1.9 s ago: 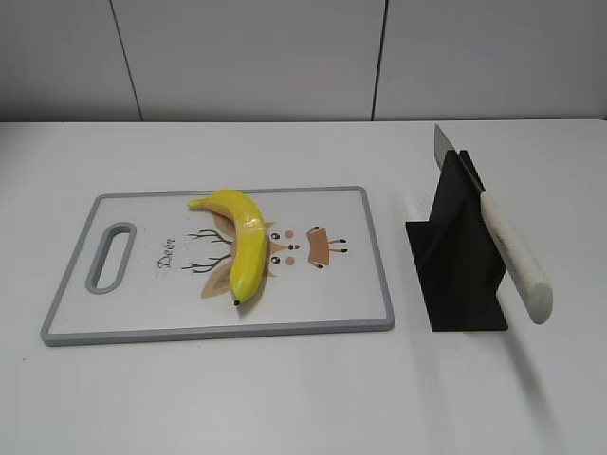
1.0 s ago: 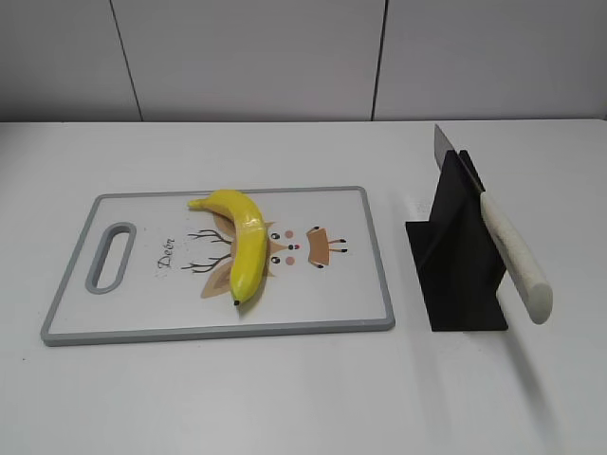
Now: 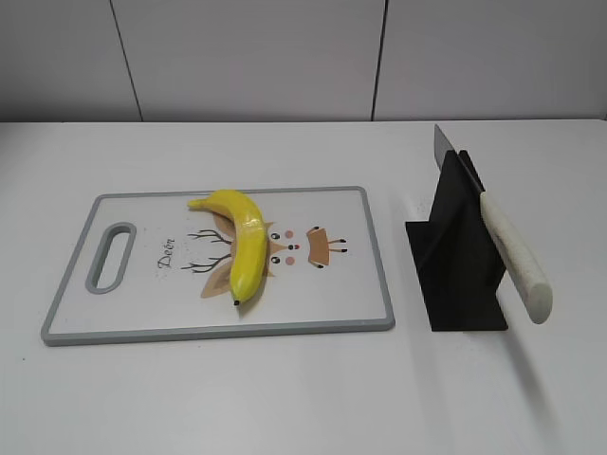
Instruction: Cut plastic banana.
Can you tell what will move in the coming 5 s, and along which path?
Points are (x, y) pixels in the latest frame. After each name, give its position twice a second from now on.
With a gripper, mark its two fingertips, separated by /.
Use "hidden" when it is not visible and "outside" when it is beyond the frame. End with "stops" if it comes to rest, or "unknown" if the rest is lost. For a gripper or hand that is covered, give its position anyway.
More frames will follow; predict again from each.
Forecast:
toy knife with white handle: (488, 219) (488, 219) (488, 219) (488, 219) (488, 219) (490, 219) (503, 208) (526, 166) (527, 94) (485, 58) (411, 91)
robot's right gripper: outside outside (598, 289)/outside (505, 230)/(571, 220) (478, 278)/(535, 273) (492, 286)/(511, 285) (500, 268)/(519, 267) (531, 212)/(552, 212) (569, 116)/(590, 116) (529, 94)/(543, 85) (450, 131)/(457, 121)

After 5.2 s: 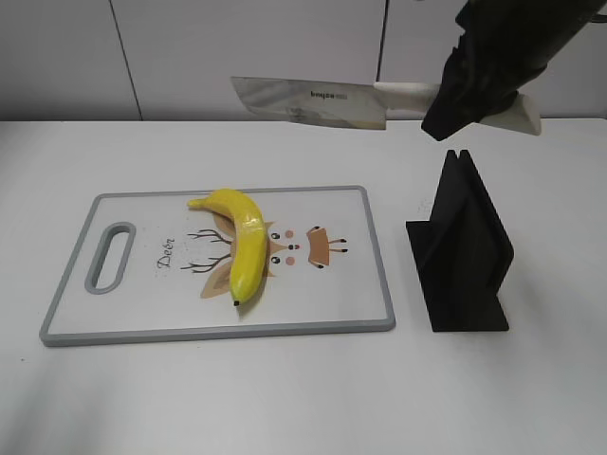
toy knife with white handle: (381, 104) (348, 116) (315, 129) (282, 141) (281, 168) (281, 195) (281, 198) (281, 154) (284, 131) (295, 122) (321, 96)
robot's left gripper: outside (37, 61)/(57, 118) (171, 118)/(167, 177) (189, 139)/(187, 175) (194, 165)/(194, 166) (215, 247)/(215, 247) (213, 233)/(213, 233) (198, 166)/(198, 166) (196, 152)/(196, 155) (195, 71)/(206, 129) (66, 66)/(106, 108)
robot's right gripper: (427, 133)/(434, 122) (396, 156)/(397, 144) (359, 176)/(357, 164) (345, 163)/(344, 150) (341, 171)/(339, 159) (339, 237)/(338, 226) (336, 219)/(335, 208) (346, 162)/(345, 150) (349, 150)/(347, 138) (361, 153)/(359, 142) (372, 119)/(377, 110)

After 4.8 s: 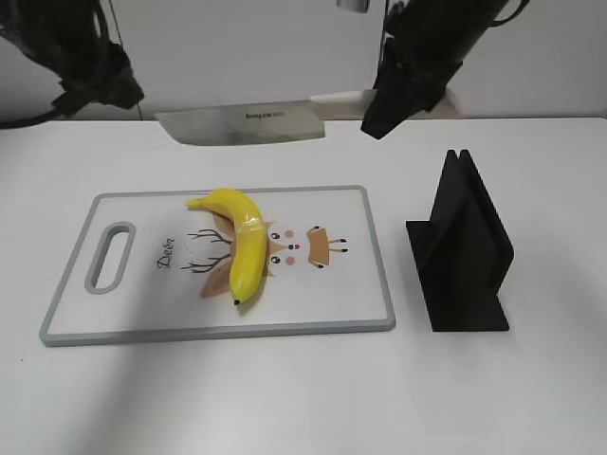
toy knife with white handle: (303, 117) (360, 51) (424, 16) (494, 40) (508, 97) (520, 153) (511, 162) (499, 203) (494, 219) (491, 223) (490, 222)
robot's left gripper: (116, 61)/(147, 110) outside/(37, 116) outside outside outside stops
robot's right gripper: (366, 135)/(367, 124) (391, 79)/(403, 74) (432, 29)/(448, 29) (552, 75)/(573, 74) (545, 182)/(566, 182) (521, 184)/(541, 185) (506, 198)/(525, 198) (498, 237)/(517, 238) (482, 246)/(523, 251) (494, 254)/(568, 252) outside

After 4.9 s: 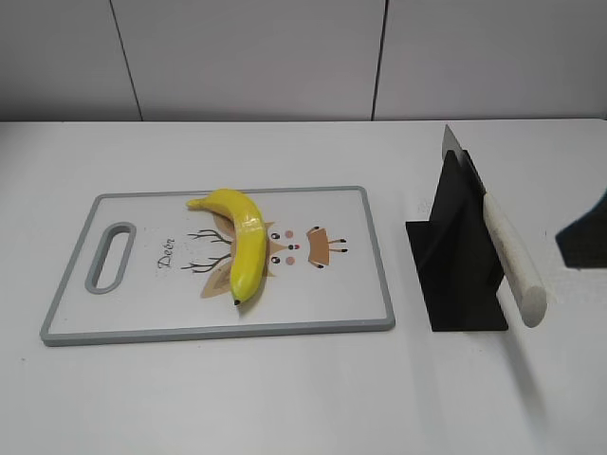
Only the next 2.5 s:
robot's right gripper: (583, 263)/outside outside outside stops

